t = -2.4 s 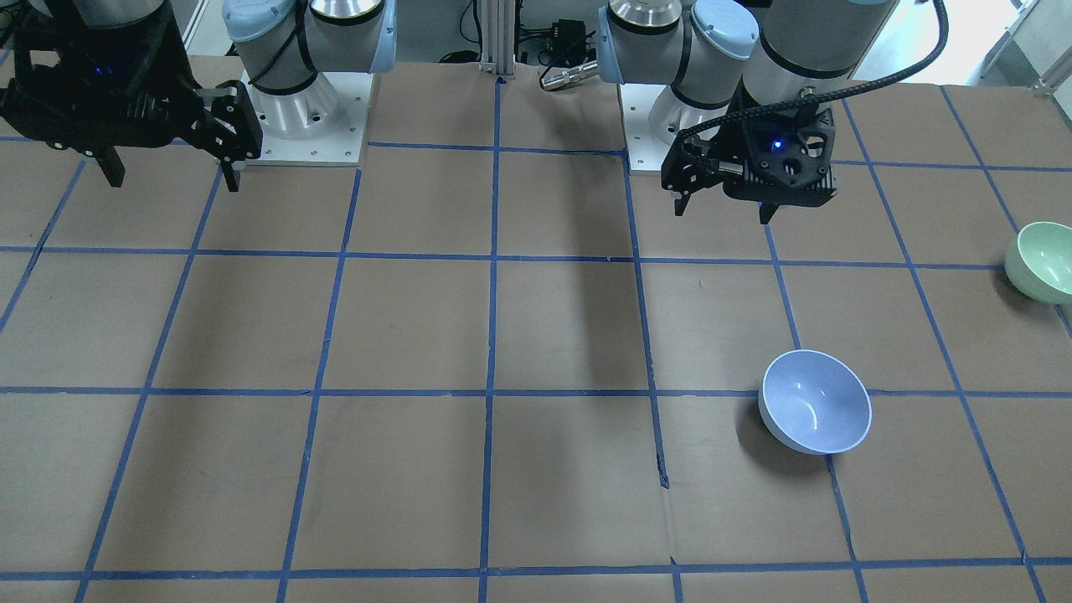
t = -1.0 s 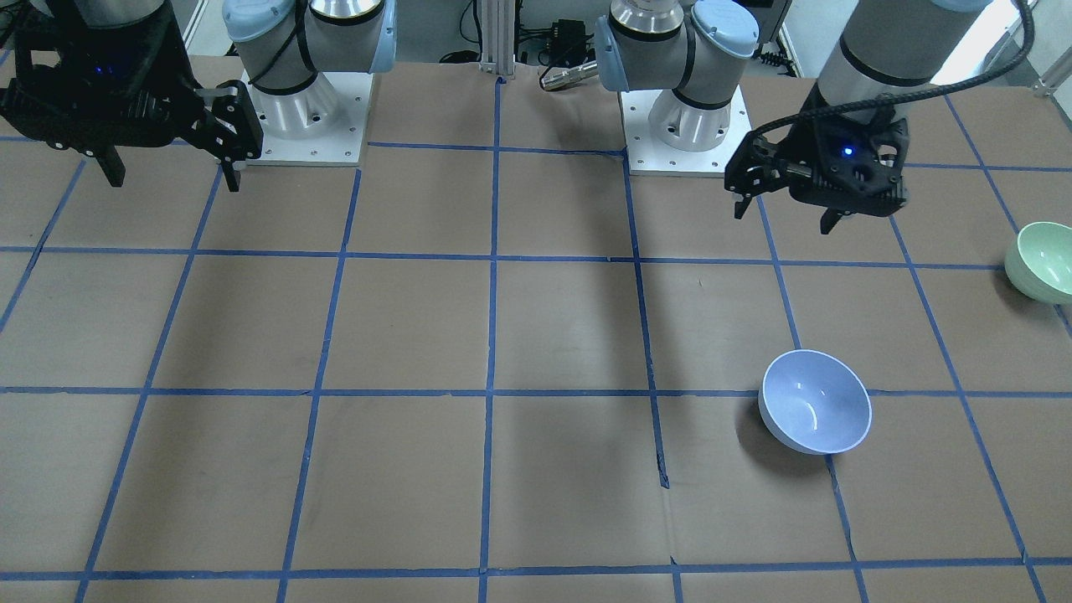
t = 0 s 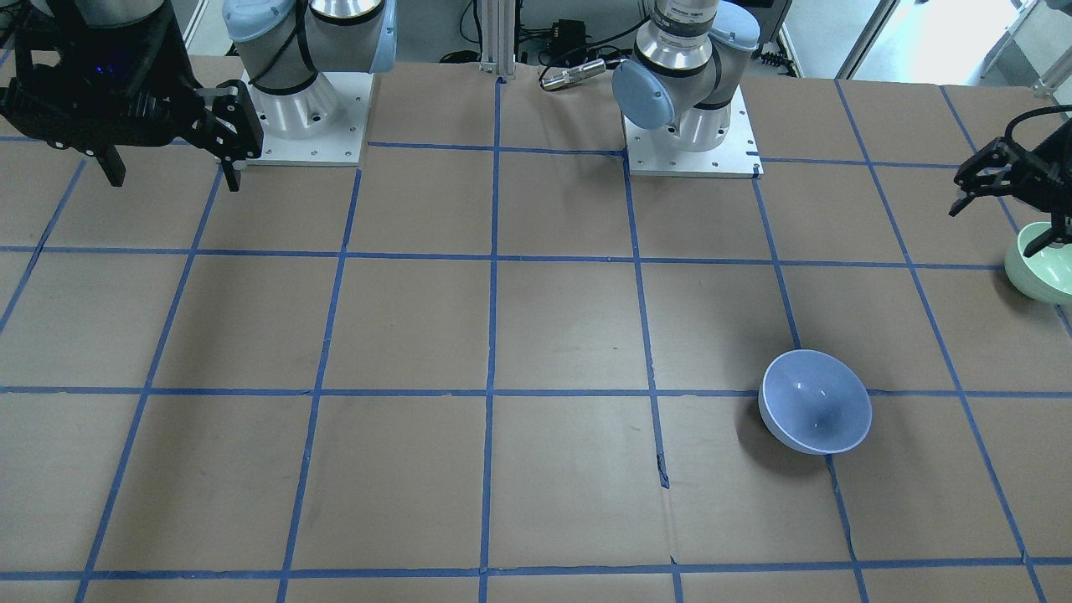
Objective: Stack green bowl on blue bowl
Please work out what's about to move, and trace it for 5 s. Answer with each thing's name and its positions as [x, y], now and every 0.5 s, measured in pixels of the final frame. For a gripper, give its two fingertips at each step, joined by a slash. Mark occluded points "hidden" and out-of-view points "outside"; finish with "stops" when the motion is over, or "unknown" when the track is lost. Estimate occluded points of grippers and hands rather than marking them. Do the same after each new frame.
robot's left gripper: [1020, 250]/[952, 213] outside/[1023, 207] outside/[1042, 198] [1068, 250]/[1033, 207] [1054, 255]/[1023, 213] [1045, 256]/[1016, 214] [1042, 259]/[1014, 217] [1031, 250]/[1015, 225] [1023, 237]/[1021, 232] stops

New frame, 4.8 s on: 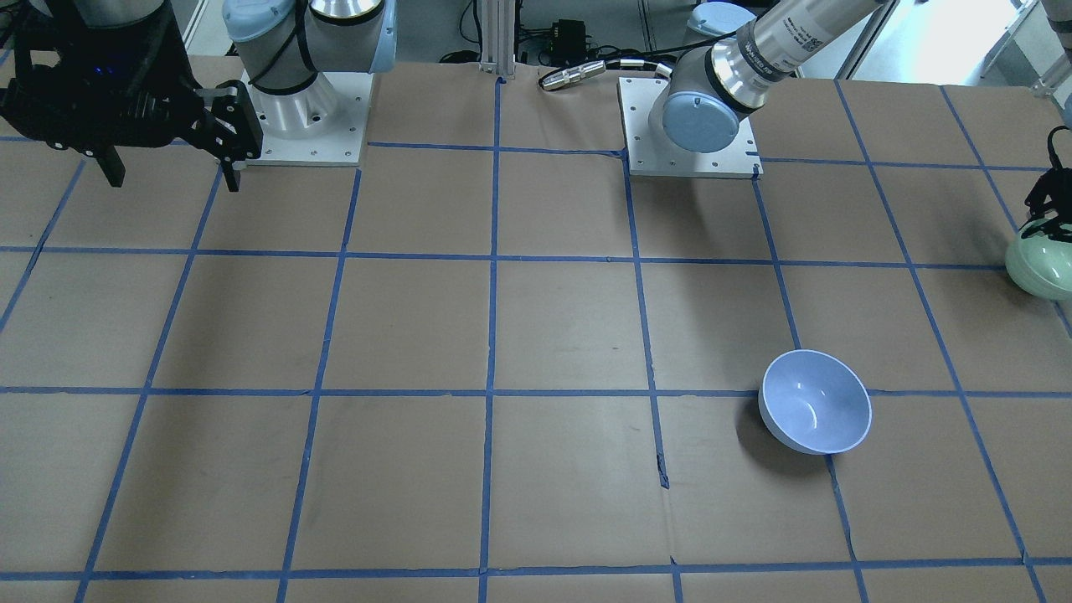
green bowl: [1047, 260] [1048, 263] [1062, 270] [1041, 307] [1009, 355] [978, 402] [914, 408] [849, 412] [839, 407] [830, 402] [820, 397]
robot's left gripper: [1025, 234]/[1023, 230] [1031, 230]/[1028, 226] [1044, 231]/[1042, 228] outside/[1070, 259] [1029, 319]/[1026, 315] [927, 352]/[924, 348] [835, 362]/[833, 359] [810, 362]/[808, 359] [804, 356]/[802, 353] [813, 364]/[792, 336] [851, 348]/[789, 310]

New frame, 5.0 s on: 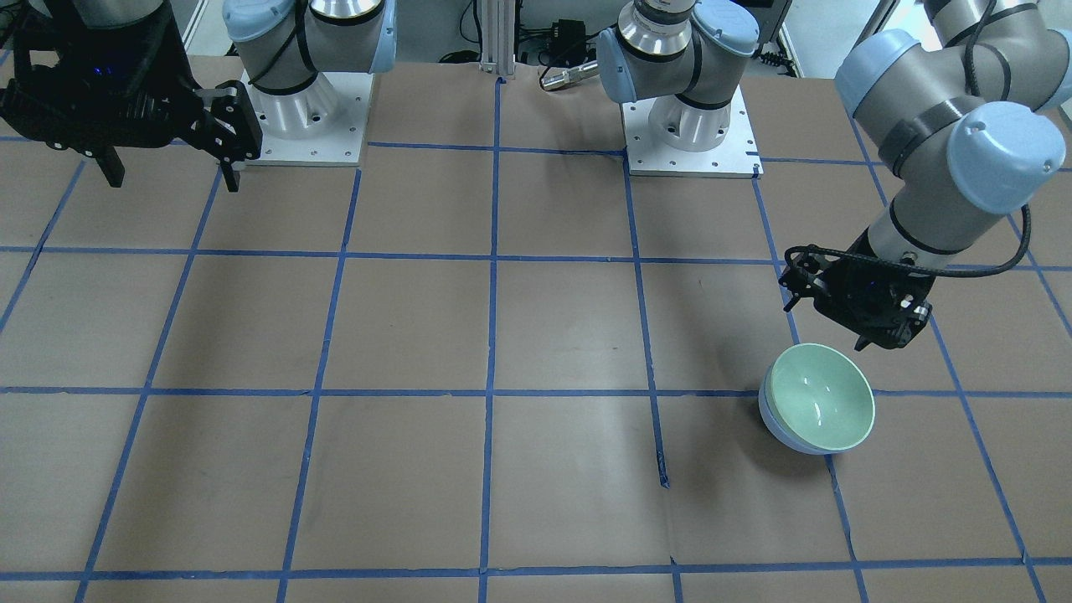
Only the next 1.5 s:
robot's left gripper: [853, 345]/[789, 309] [847, 307]/[772, 295] [793, 258]/[714, 255] [767, 219]/[688, 215]

